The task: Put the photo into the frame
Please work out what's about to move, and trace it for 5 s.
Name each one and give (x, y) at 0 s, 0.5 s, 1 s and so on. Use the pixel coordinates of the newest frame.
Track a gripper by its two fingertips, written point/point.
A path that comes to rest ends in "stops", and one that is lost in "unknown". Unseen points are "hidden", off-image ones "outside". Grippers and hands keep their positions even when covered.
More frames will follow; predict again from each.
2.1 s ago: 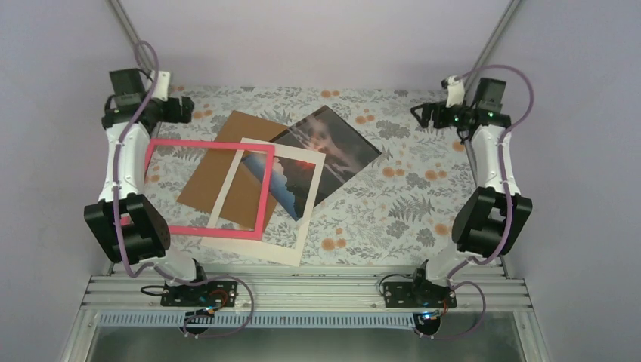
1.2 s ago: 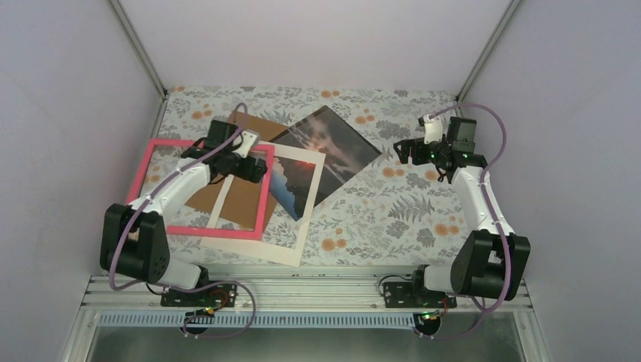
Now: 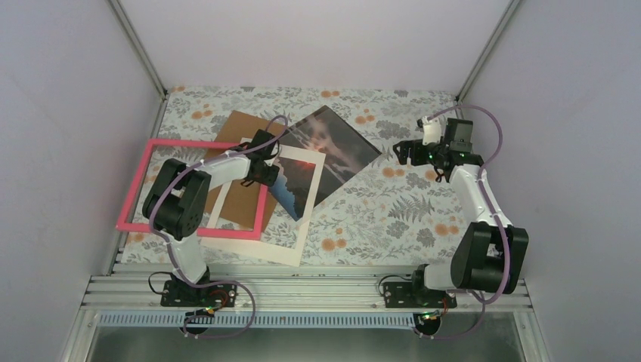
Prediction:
pink wooden picture frame: (200, 187) (200, 160) (233, 99) (293, 119) (311, 137) (318, 133) (337, 113) (386, 106) (429, 137) (439, 154) (440, 163)
robot's left gripper: (262, 174)/(272, 177) (259, 158)/(266, 161) (276, 118)/(282, 124) (296, 147)/(296, 154) (299, 162)/(296, 169) (301, 162)/(298, 170) (295, 100)/(304, 142) (280, 87)/(303, 117) (302, 127)/(321, 153) (341, 162)/(354, 187) (357, 154)/(373, 176)
robot's right gripper: (394, 147)/(420, 144) (388, 142)/(413, 133) (383, 128)/(409, 109) (360, 114)/(383, 80) (352, 83)/(373, 50) (354, 70)/(357, 66) (380, 65)/(384, 60) (451, 96)/(457, 94) (479, 161)/(484, 162) (488, 176)/(493, 177) (491, 186)/(496, 187)

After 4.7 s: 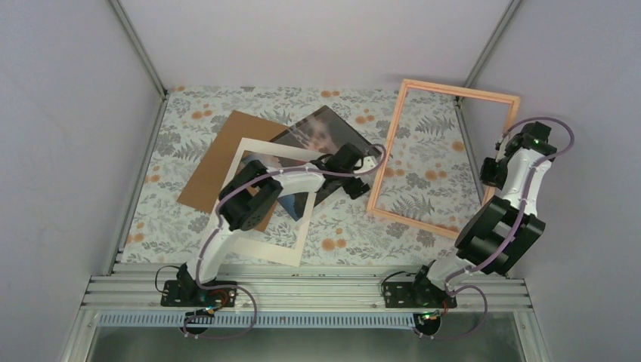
pink wooden picture frame: (442, 160) (439, 165) (421, 169) (390, 171) (386, 167) (384, 165) (375, 166) (367, 163) stops
cream mat board: (267, 200) (264, 201) (252, 205) (234, 208) stops
sunset photo: (311, 161) (305, 159) (283, 157) (269, 159) (268, 159) (268, 159) (266, 158) stops
brown backing board: (243, 168) (243, 168) (235, 169) (222, 171) stops
clear plastic sheet: (311, 161) (305, 159) (283, 157) (269, 159) (268, 159) (268, 159) (266, 158) stops
robot's left gripper: (355, 164)/(368, 188) (347, 148)/(365, 167) (314, 138)/(335, 151) (290, 140)/(312, 152) (287, 140)/(312, 152) (255, 126)/(281, 135) (224, 129)/(252, 135) (194, 134)/(218, 134) (190, 156)/(208, 154) (192, 167)/(208, 164) (194, 167)/(208, 164)
robot's right gripper: (489, 182)/(494, 184) (486, 187)/(491, 189) (465, 186)/(469, 187) (433, 185)/(437, 186) (428, 177)/(436, 179) (427, 172)/(433, 173) (415, 170)/(422, 171) (404, 160)/(420, 160) (332, 150)/(346, 145) (288, 173)/(303, 174) (276, 170)/(291, 172)

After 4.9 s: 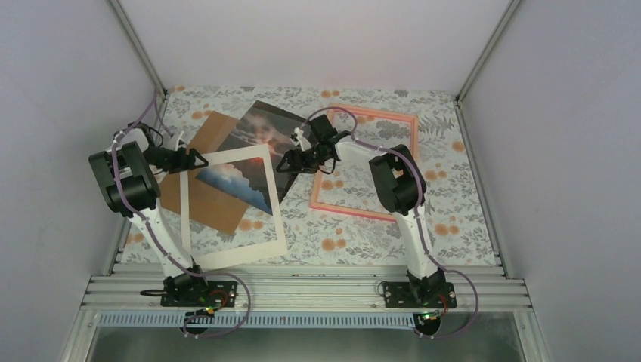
clear plastic sheet: (261, 156) (261, 156) (261, 156) (261, 156) (261, 156) (259, 154) (256, 152) (255, 152) (260, 153) (278, 155) (308, 159)
robot's left gripper: (193, 167)/(208, 164) (200, 167)/(211, 163) (208, 169)/(218, 164) (189, 144)/(206, 143) (202, 149)/(218, 149) (207, 151)/(221, 151) (223, 155)/(233, 154) (233, 162)/(240, 157) (245, 163)/(250, 158) (263, 156)/(265, 152) (281, 164)/(284, 160)
robot's right gripper: (278, 171)/(292, 172) (275, 169)/(289, 170) (272, 169)/(285, 170) (276, 167)/(293, 171) (276, 162)/(293, 171) (277, 159)/(291, 171) (275, 158)/(288, 169) (274, 157)/(287, 167) (275, 160)/(288, 169) (291, 148)/(304, 158) (332, 148)/(347, 158)

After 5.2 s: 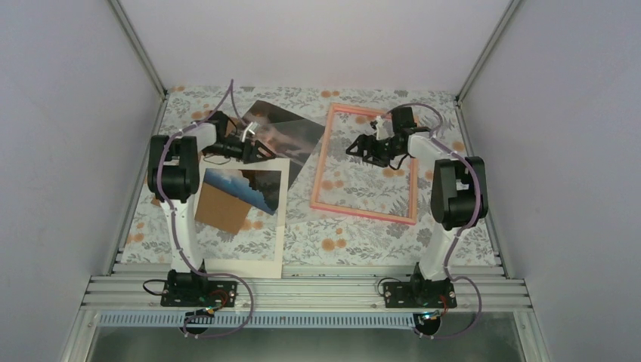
clear plastic sheet: (322, 162) (319, 164) (309, 163) (309, 163) (326, 160) (338, 160) (348, 161) (352, 162) stops
robot's left gripper: (268, 159)/(275, 156) (262, 154)/(273, 154) (254, 148)/(266, 149) (243, 144)/(258, 145) (231, 135)/(248, 138) (212, 133)/(234, 139) (205, 125)/(228, 131) stops
robot's right gripper: (346, 152)/(362, 160) (343, 163)/(354, 167) (333, 160)/(338, 165) (337, 164)/(337, 164) (358, 155)/(358, 155) (371, 156)/(371, 157) (384, 156)/(384, 157) stops

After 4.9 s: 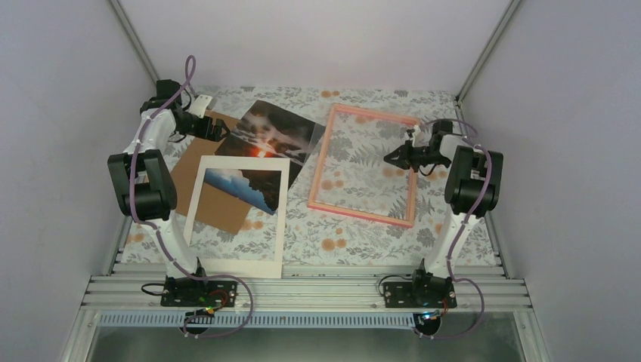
clear plastic sheet: (353, 162) (356, 163) (359, 164) (361, 165) stops
robot's right gripper: (386, 159)/(386, 159) (390, 159)/(390, 159) (392, 163)/(392, 164) (393, 166)/(393, 166) (394, 167)/(394, 168) (395, 167)/(395, 167) (398, 169)/(398, 169) (400, 170)/(401, 170) stops

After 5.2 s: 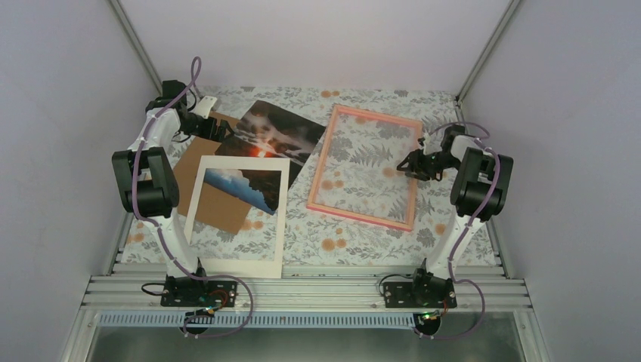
robot's right gripper: (399, 168)/(407, 174) (405, 162)/(419, 169) (400, 157)/(414, 162) (394, 158)/(410, 163) (400, 128)/(417, 132) (396, 132)/(413, 136) (392, 133)/(408, 137) (391, 166)/(408, 168) (390, 168)/(408, 170) (393, 182)/(404, 174) (398, 211)/(400, 208)

